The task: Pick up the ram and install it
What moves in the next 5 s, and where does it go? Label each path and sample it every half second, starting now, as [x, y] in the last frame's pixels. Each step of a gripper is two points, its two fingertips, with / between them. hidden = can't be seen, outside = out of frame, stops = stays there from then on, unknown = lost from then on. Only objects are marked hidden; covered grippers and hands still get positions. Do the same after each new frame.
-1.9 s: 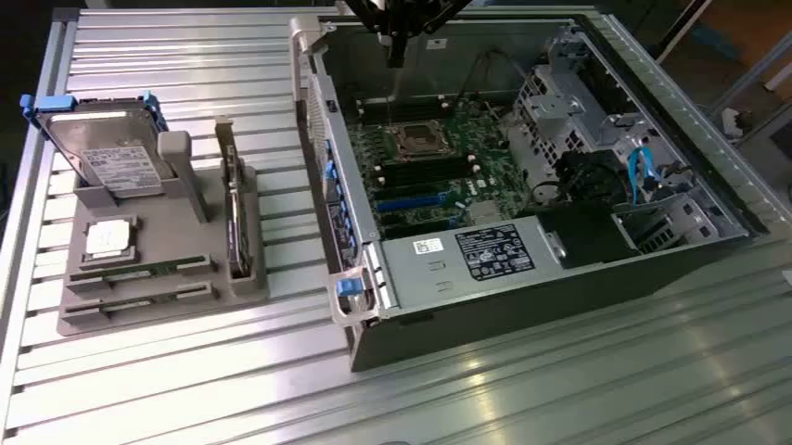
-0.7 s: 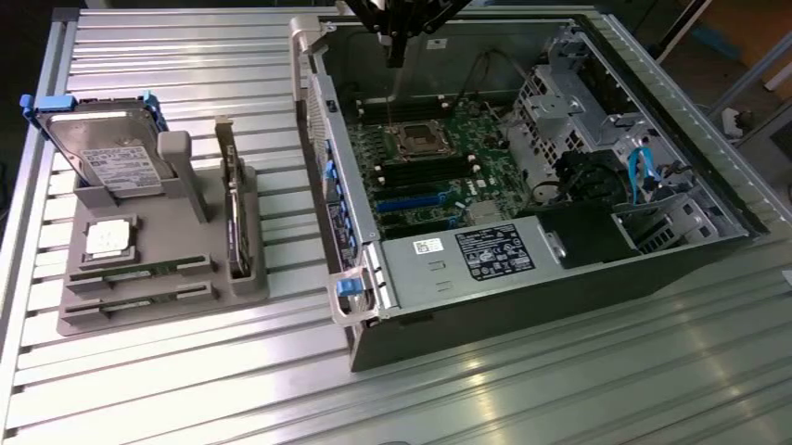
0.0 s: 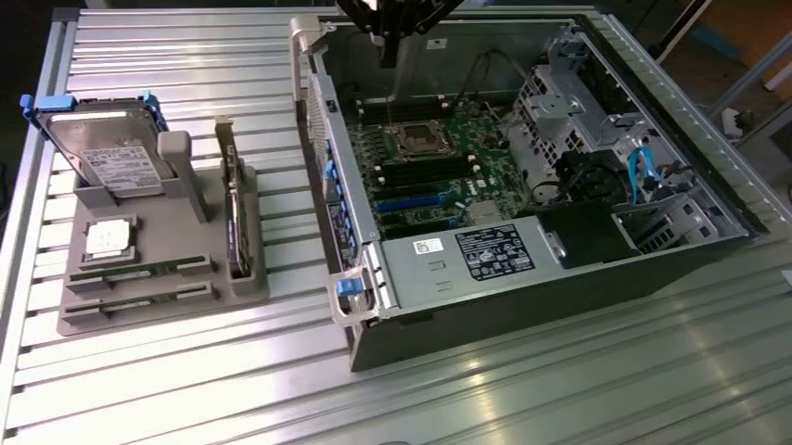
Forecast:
gripper: [389, 57]/[388, 57] [383, 57]/[382, 57] [374, 58]/[374, 58] [368, 58]/[367, 58] [362, 59]/[362, 59] [356, 59]/[355, 59] [350, 59]/[349, 59] [342, 60]/[341, 60] [336, 60]/[335, 60] [325, 61]/[325, 61] [312, 61]/[312, 61]

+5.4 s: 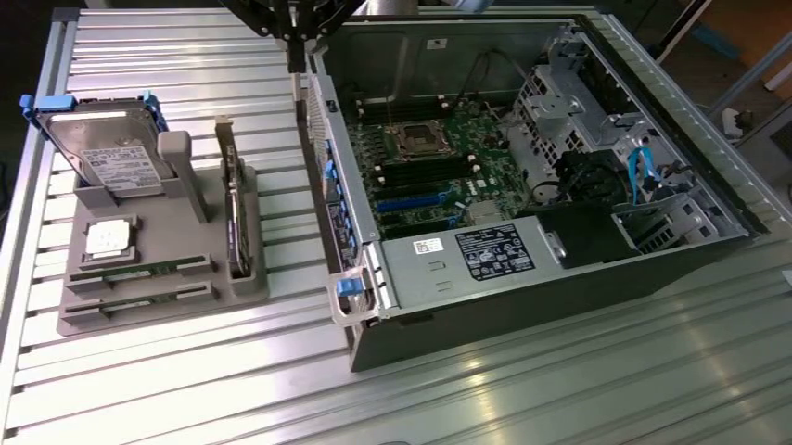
gripper: [302, 62]/[301, 62] [292, 63]/[291, 63] [280, 63]/[279, 63] [268, 64]/[267, 64] [254, 65]/[253, 65] [243, 65]/[243, 65] [229, 66]/[228, 66] [217, 67]/[216, 67] [200, 68]/[200, 68] [183, 69]/[182, 69] [164, 70]/[163, 70]

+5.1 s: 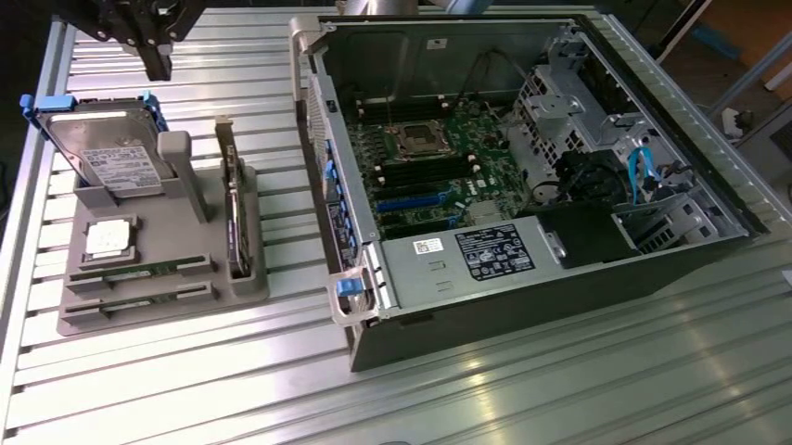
gripper: [160, 70]/[159, 70] [129, 72]/[128, 72] [113, 73]/[113, 73] [111, 73]/[110, 73] [111, 73]/[110, 73] [111, 73]/[110, 73] [111, 73]/[110, 73] [110, 73]/[109, 73] [110, 73]/[109, 73] [110, 76]/[109, 76] [109, 82]/[108, 82]

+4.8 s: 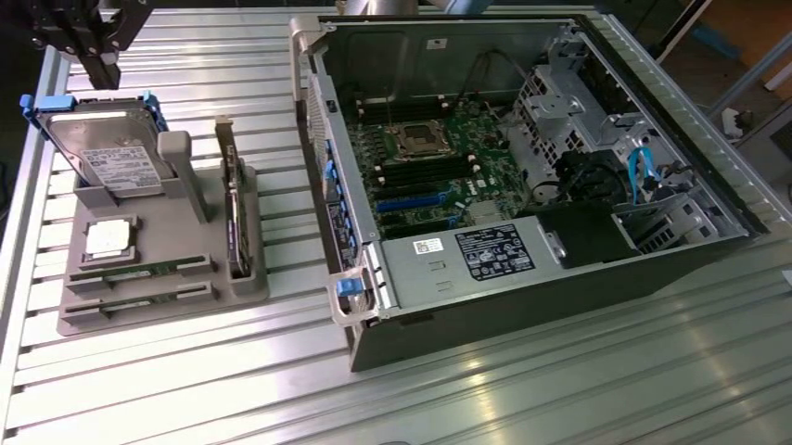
gripper: [109, 79]/[109, 79] [109, 88]/[108, 88] [108, 95]/[107, 95] [107, 105]/[106, 105] [107, 112]/[106, 112] [106, 119]/[105, 120] [106, 125]/[105, 125] stops

